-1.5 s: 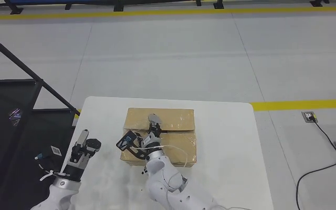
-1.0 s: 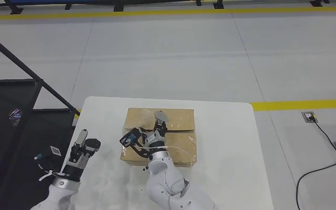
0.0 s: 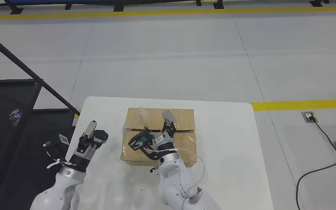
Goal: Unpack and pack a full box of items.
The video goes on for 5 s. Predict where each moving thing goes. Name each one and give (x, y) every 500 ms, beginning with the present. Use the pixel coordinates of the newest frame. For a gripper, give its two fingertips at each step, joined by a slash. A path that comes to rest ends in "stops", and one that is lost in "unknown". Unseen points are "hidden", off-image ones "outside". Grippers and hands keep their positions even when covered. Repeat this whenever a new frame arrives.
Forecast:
robot's left gripper: (103, 132)/(93, 122) (109, 127)/(101, 115) (111, 128)/(105, 116) (114, 128)/(109, 116) (113, 128)/(109, 116) (113, 127)/(108, 114) (110, 128)/(105, 115) (109, 129)/(104, 116) (109, 129)/(102, 116) (109, 128)/(103, 115) (111, 127)/(105, 115)
robot's right gripper: (144, 129)/(170, 111) (143, 128)/(161, 112) (148, 122)/(161, 111) (148, 119)/(160, 108) (154, 112)/(155, 111) (156, 115)/(157, 115) (140, 143)/(155, 118) (138, 134)/(153, 114) (140, 126)/(150, 114) (149, 120)/(159, 110) (157, 117)/(164, 111)

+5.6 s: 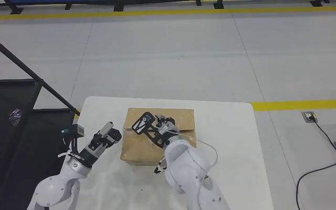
clear packing tape strip: (142, 125) (141, 129) (140, 133) (140, 135) (140, 135) (141, 134) (142, 133) (144, 133) (146, 133) stops
robot's left gripper: (118, 132)/(110, 123) (122, 129)/(115, 117) (124, 126)/(119, 114) (129, 125)/(125, 113) (129, 126)/(126, 115) (131, 126)/(128, 115) (134, 126)/(133, 113) (136, 125)/(136, 113) (137, 127)/(137, 114) stops
robot's right gripper: (158, 117)/(158, 117) (156, 126)/(156, 126) (154, 136)/(154, 136) (150, 145)/(151, 145) (151, 142)/(151, 142) (151, 139)/(151, 139) (155, 134)/(155, 134) (161, 130)/(161, 130) (161, 129)/(173, 126) (166, 123)/(187, 120) (168, 122)/(191, 115)

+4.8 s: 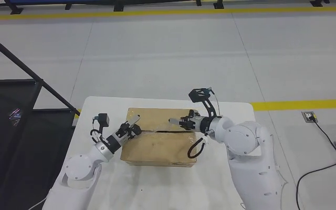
clear packing tape strip: (148, 131) (146, 133) (146, 135) (147, 135) (148, 135) (148, 135) (148, 135) (151, 136) stops
robot's left gripper: (138, 127)/(138, 115) (138, 128)/(139, 115) (139, 128)/(140, 116) (139, 127)/(139, 115) (135, 128)/(134, 115) (112, 132)/(106, 120) (121, 136)/(118, 122) (126, 136)/(123, 123) (124, 136)/(121, 122) (120, 135)/(115, 121) (115, 133)/(108, 121)
robot's right gripper: (169, 121)/(191, 115) (153, 137)/(174, 123) (153, 130)/(156, 129) (165, 131)/(165, 131) (178, 128)/(179, 128) (161, 131)/(161, 131) (148, 134)/(148, 134) (139, 133)/(140, 133) (134, 138)/(135, 138) (147, 135)/(148, 135) (163, 137)/(163, 137)

